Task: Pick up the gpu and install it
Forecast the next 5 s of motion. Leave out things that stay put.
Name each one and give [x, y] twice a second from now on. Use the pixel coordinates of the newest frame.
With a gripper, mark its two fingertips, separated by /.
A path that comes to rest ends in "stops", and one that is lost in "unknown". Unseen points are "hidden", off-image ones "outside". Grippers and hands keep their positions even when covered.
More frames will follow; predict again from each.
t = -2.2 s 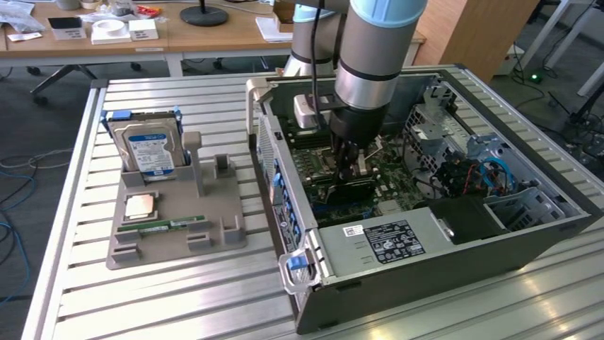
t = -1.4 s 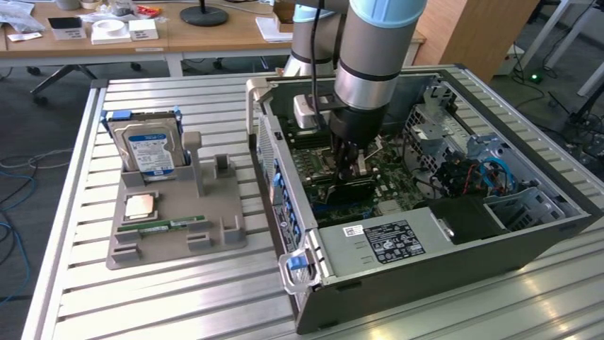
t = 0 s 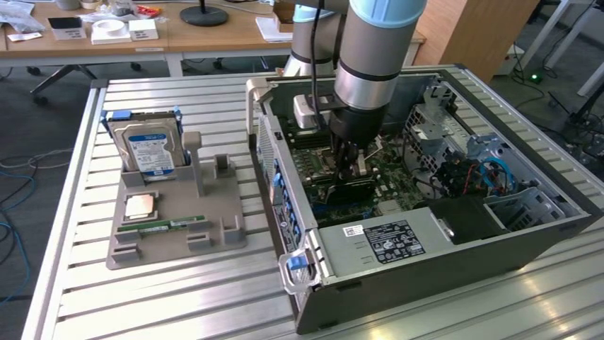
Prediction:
black robot gripper: [342, 189]/[340, 183] [342, 189]/[340, 183] [342, 189]/[340, 183] [342, 188]/[340, 182] [341, 186]/[339, 179] [341, 181]/[340, 175] [343, 175]/[341, 168] [345, 174]/[343, 167] [347, 173]/[345, 166] stops

